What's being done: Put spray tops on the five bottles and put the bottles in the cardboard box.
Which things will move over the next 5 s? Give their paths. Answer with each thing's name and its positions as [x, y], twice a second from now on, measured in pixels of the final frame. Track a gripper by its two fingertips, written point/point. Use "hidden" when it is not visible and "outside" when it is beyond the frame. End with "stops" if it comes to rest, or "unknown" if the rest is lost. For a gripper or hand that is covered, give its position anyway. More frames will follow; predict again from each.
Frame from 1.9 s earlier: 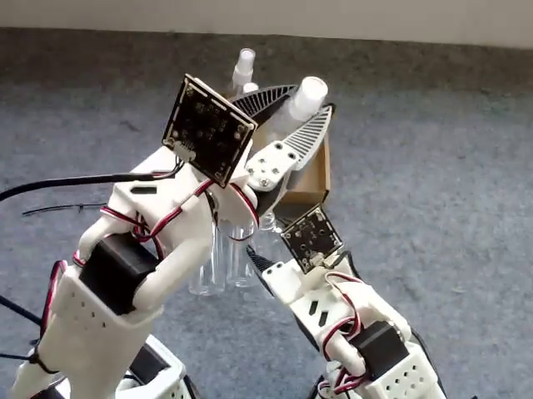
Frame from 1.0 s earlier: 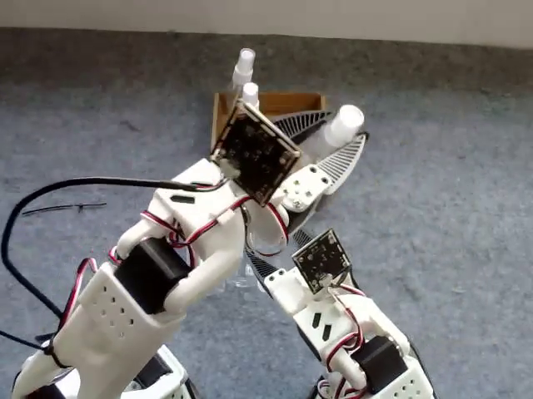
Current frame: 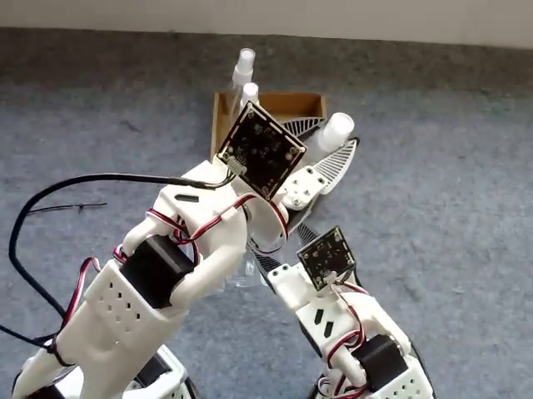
white spray top: [326, 143] [324, 148] [305, 166] [286, 184] [266, 202] [269, 196] [272, 199] [283, 194] [295, 187] [306, 180] [282, 117]
clear plastic bottle: [277, 249] [277, 249] [277, 247] [277, 246] [277, 244] [278, 244] [278, 244] [285, 238] [293, 231] [301, 224] [280, 172]
left gripper: [326, 120]/[358, 139] [326, 125]/[356, 144] [306, 147]/[332, 163] [286, 168]/[308, 182] [266, 190]/[283, 201] [263, 179]/[291, 192] [248, 164]/[273, 175] [240, 166]/[266, 177] [235, 171]/[264, 184] [229, 176]/[261, 190] [219, 210]/[252, 227]
right gripper: [250, 241]/[298, 223] [250, 241]/[300, 222] [251, 241]/[296, 218] [253, 242]/[293, 215] [254, 242]/[290, 211] [255, 235]/[291, 208] [256, 233]/[291, 208] [263, 226]/[300, 203] [271, 217]/[313, 197] [280, 208]/[325, 191] [257, 153]/[301, 133]

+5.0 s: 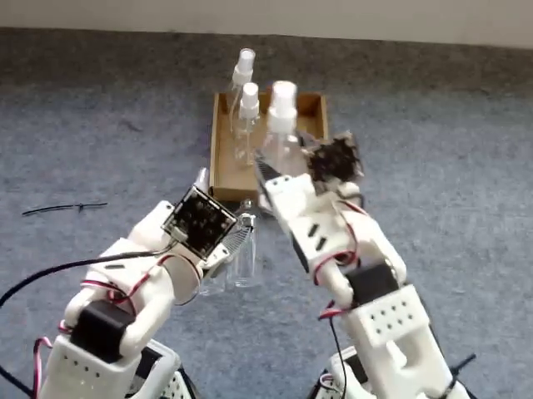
white spray top: [282, 117] [227, 135] [240, 145] [241, 138] [239, 126] [237, 121] [237, 125] [237, 129] [239, 125] [242, 123] [244, 125]
clear plastic bottle: [280, 172] [234, 185] [235, 192] [237, 181] [238, 166] [239, 157] [240, 159] [242, 161] [242, 159] stops
left gripper: [219, 210]/[252, 227] [200, 213]/[234, 227] [201, 212]/[234, 226] [182, 202]/[217, 211] [158, 190]/[195, 193] [144, 183]/[182, 183] stops
right gripper: [257, 153]/[301, 133] [207, 173]/[248, 152] [210, 175]/[255, 158] [214, 166]/[256, 151] [218, 154]/[255, 140] [220, 149]/[255, 135] [221, 154]/[256, 138] [222, 159]/[257, 142] [222, 155]/[257, 140] [224, 151]/[259, 139] [227, 150]/[261, 138]

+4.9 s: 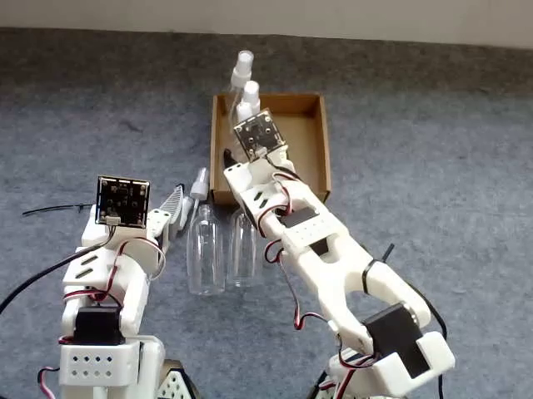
white spray top: [245, 124] [242, 131] [244, 139] [244, 145] stops
clear plastic bottle: [245, 158] [245, 161] [246, 166] stops
clear plastic bottle: [245, 247] [245, 247] [245, 247] [245, 247] hidden hidden [303, 271] hidden hidden hidden hidden
right gripper: [226, 150]/[260, 138] [230, 151]/[267, 137] [241, 162]/[282, 147] [247, 195]/[289, 177] [225, 244]/[260, 225] [228, 256]/[259, 238] [277, 265]/[308, 254] [383, 260]/[416, 262] [410, 247]/[443, 253] [415, 234]/[447, 241] [418, 226]/[450, 234]

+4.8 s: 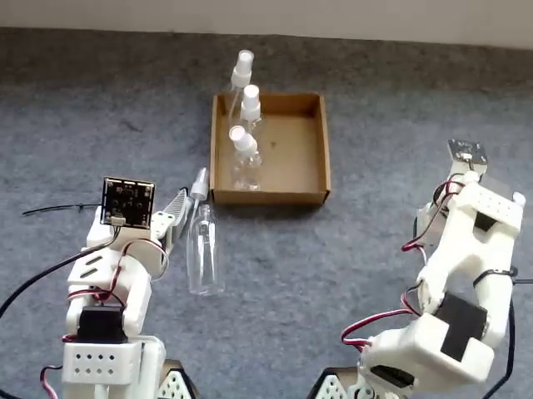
clear plastic bottle: hidden hidden hidden hidden hidden hidden hidden [433, 230] [393, 233] [331, 214] [312, 222]
left gripper: [149, 185]/[186, 188] [149, 185]/[186, 188] [149, 185]/[186, 188] [149, 185]/[186, 188] [149, 185]/[186, 188] [149, 185]/[186, 188] [149, 185]/[186, 188] [149, 185]/[186, 188] [133, 185]/[168, 188] [140, 186]/[172, 192] [145, 178]/[174, 186]
right gripper: [418, 226]/[450, 234] [418, 226]/[450, 234] [419, 226]/[451, 234] [419, 236]/[451, 242] [420, 239]/[452, 245] [422, 231]/[454, 237] [422, 231]/[454, 237] [414, 205]/[450, 209] [366, 213]/[409, 206] [310, 192]/[352, 181] [291, 207]/[331, 193]

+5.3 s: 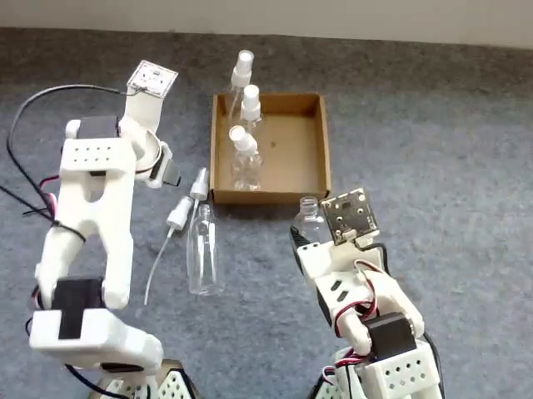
clear plastic bottle: [311, 239] [311, 239] [311, 239] [311, 239] [298, 244] [290, 242] [282, 240] stops
white spray top: [173, 226] [173, 227] [172, 228] [171, 228] [124, 170] [209, 143] [295, 115] [286, 94] [294, 101] [301, 109] [309, 116]
left gripper: [152, 175]/[178, 184] [160, 192]/[183, 201] [167, 209]/[187, 219] [172, 210]/[187, 220] [121, 152]/[138, 159] [206, 121]/[231, 131] [291, 89]/[323, 104] [284, 67]/[314, 81] [291, 76]/[320, 88] [300, 84]/[327, 96] [308, 93]/[335, 103]
right gripper: [292, 227]/[331, 213] [292, 227]/[331, 213] [292, 227]/[331, 213] [292, 227]/[331, 213] [277, 234]/[313, 215] [267, 231]/[304, 212] [258, 228]/[294, 208] stops

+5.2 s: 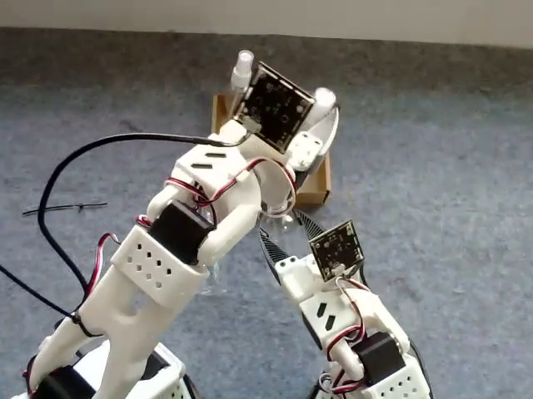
clear plastic bottle: [282, 240] [282, 240] [282, 240] [281, 241] [282, 241] [283, 241] [288, 237] [295, 227] [292, 217] stops
white spray top: [311, 119] [303, 112] [295, 104] [302, 110] [311, 116] [317, 120] [310, 140] [290, 168] [284, 166] [285, 156] [286, 160]
left gripper: [311, 96]/[338, 106] [302, 88]/[329, 99] [292, 80]/[320, 91] [301, 85]/[328, 97] [309, 92]/[337, 104] [316, 97]/[344, 110] [308, 121]/[333, 132] [283, 154]/[306, 164] [271, 155]/[296, 165] [265, 149]/[294, 158] [273, 146]/[301, 156]
right gripper: [260, 229]/[294, 209] [259, 229]/[294, 209] [259, 230]/[293, 210] [259, 230]/[293, 210] [259, 230]/[294, 211] [260, 230]/[297, 212] [264, 225]/[302, 207] [268, 217]/[304, 193] [268, 207]/[303, 183] [270, 199]/[306, 180] [270, 202]/[306, 181]

